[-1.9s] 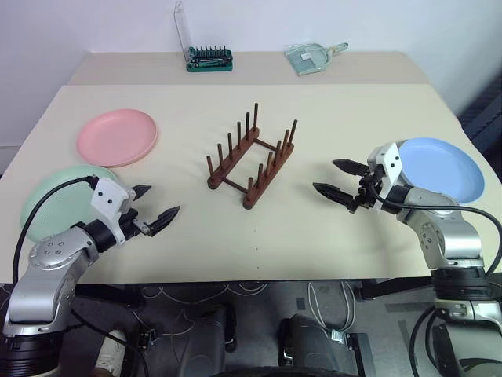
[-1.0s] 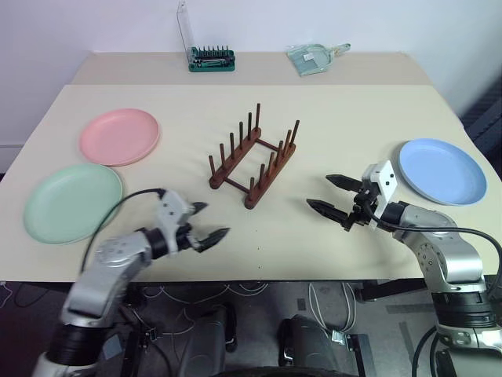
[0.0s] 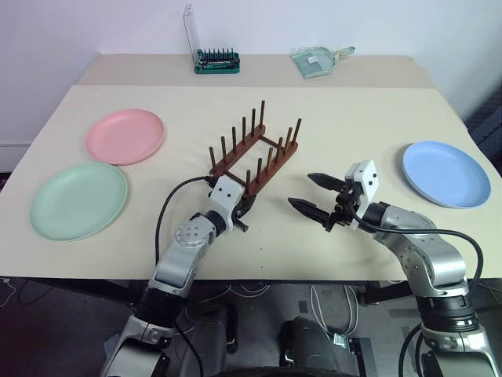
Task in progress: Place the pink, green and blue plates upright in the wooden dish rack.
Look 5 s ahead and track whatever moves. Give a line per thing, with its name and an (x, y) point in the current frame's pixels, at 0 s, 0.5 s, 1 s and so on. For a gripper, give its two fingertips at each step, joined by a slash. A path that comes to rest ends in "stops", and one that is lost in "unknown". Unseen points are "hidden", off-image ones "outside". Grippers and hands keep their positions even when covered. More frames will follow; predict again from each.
wooden dish rack: (255, 155) (283, 172) (293, 176) (295, 176) (296, 174) (295, 169) (294, 164) (293, 159) stops
pink plate: (125, 137) (128, 135) (123, 137) (119, 137) (119, 137) (119, 137) (119, 137) (119, 137) (119, 137) (116, 137) (143, 137)
green plate: (79, 201) (82, 199) (77, 202) (72, 204) (73, 204) (73, 204) (73, 204) (74, 203) (73, 203) (65, 203) (60, 205)
left gripper: (243, 191)/(255, 196) (249, 200)/(257, 210) (248, 194)/(256, 216) (247, 200)/(252, 216) (260, 206)/(262, 209) (233, 190)/(243, 197) (206, 173)/(224, 186) (162, 144)/(192, 159) (73, 143)/(102, 140) (78, 149)/(105, 148) (102, 148)/(108, 149)
right gripper: (307, 174)/(288, 199) (323, 212)/(304, 236) (333, 213)/(312, 236) (333, 210)/(321, 221) (329, 203)/(327, 206) (322, 203)/(321, 206) (316, 203)/(315, 206) (307, 203)/(306, 205) (297, 202)/(296, 204) stops

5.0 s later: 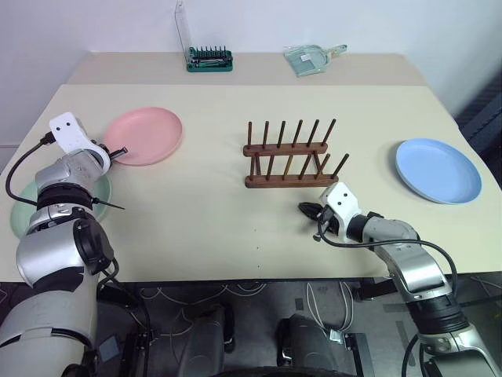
pink plate: (143, 137) (155, 137) (171, 137) (190, 112) (230, 53) (251, 60) (258, 67) (324, 44) (333, 82) (345, 93) (350, 95)
left gripper: (102, 148)/(108, 149) (120, 146)/(136, 149) (132, 143)/(139, 144) (146, 112)/(152, 111) (177, 43)/(183, 42) (197, 47)/(204, 46) (191, 50)/(224, 39) (171, 105)/(204, 115) (201, 163)/(223, 187) (216, 177)/(233, 205) (218, 178)/(235, 207)
right gripper: (300, 204)/(298, 207) (299, 203)/(297, 206) (299, 203)/(297, 206) (293, 176)/(288, 188) (267, 99)/(256, 143) (258, 113)/(255, 121) (259, 119)/(257, 120) (320, 85)/(308, 91) (342, 105)/(326, 110) (358, 106)/(344, 109) (365, 104)/(353, 106)

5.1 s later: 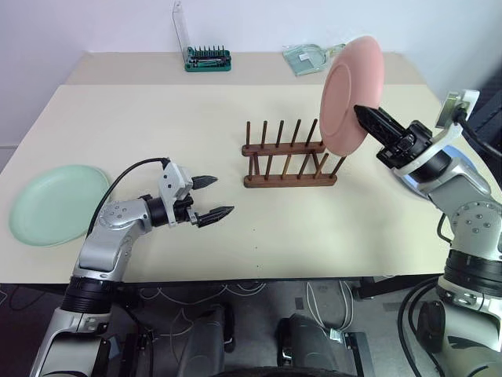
pink plate: (351, 96) (345, 123) (342, 125) (340, 127) stops
green plate: (60, 205) (60, 205) (58, 206) (57, 206) (56, 207) (56, 206) (67, 200) (78, 195) (87, 190) (121, 164) (186, 64)
left gripper: (218, 178)/(235, 207) (223, 181)/(238, 210) (150, 171)/(175, 186) (78, 161)/(112, 161) (0, 169)/(27, 155) (6, 205)/(27, 198) (16, 213)/(27, 210) (28, 205)/(46, 202) (42, 198)/(65, 197) (73, 165)/(78, 164) (127, 60)/(133, 58)
right gripper: (366, 104)/(354, 106) (362, 121)/(351, 121) (331, 127)/(318, 141) (300, 134)/(285, 161) (272, 141)/(256, 179) (264, 144)/(249, 183) (259, 146)/(245, 185) (258, 145)/(244, 184) (257, 145)/(242, 183) (257, 146)/(243, 185) (236, 101)/(225, 149)

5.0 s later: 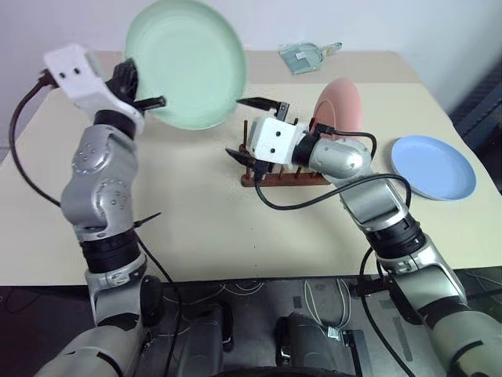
green plate: (186, 64) (206, 64) (226, 68) (242, 54) (270, 54) (284, 91) (291, 107) (295, 127) stops
left gripper: (127, 60)/(133, 58) (146, 54)/(153, 52) (158, 51)/(174, 46) (112, 76)/(144, 63) (163, 149)/(191, 165) (207, 186)/(225, 213) (209, 184)/(228, 212) (211, 182)/(231, 210) (212, 183)/(232, 211) (213, 184)/(232, 212) (218, 183)/(236, 211)
right gripper: (236, 101)/(225, 149) (232, 116)/(226, 136) (229, 129)/(226, 126) (243, 107)/(235, 109) (273, 87)/(259, 93) (292, 103)/(279, 106) (298, 104)/(285, 105) (313, 104)/(287, 104) (359, 77)/(327, 88) (406, 50)/(366, 71) (437, 71)/(396, 100)

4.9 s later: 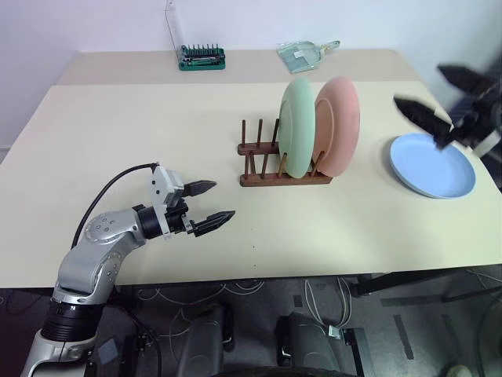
blue plate: (432, 166) (440, 147) (448, 128) (473, 27) (251, 8) (248, 62) (254, 95) (257, 107) (255, 123) stops
left gripper: (217, 183)/(235, 211) (219, 184)/(236, 212) (220, 185)/(238, 214) (222, 186)/(238, 215) (221, 188)/(239, 217) (219, 188)/(237, 215) (221, 183)/(239, 212) (223, 176)/(244, 205) (222, 171)/(244, 200) (236, 158)/(261, 188) (218, 164)/(242, 191)
right gripper: (438, 67)/(394, 98) (436, 86)/(405, 107) (434, 104)/(417, 116) (444, 50)/(434, 55) (257, 23)/(235, 34) (259, 65)/(242, 68) (262, 90)/(249, 90) (263, 98)/(251, 98) (266, 100)/(244, 96) (275, 78)/(247, 79) (317, 95)/(286, 105)

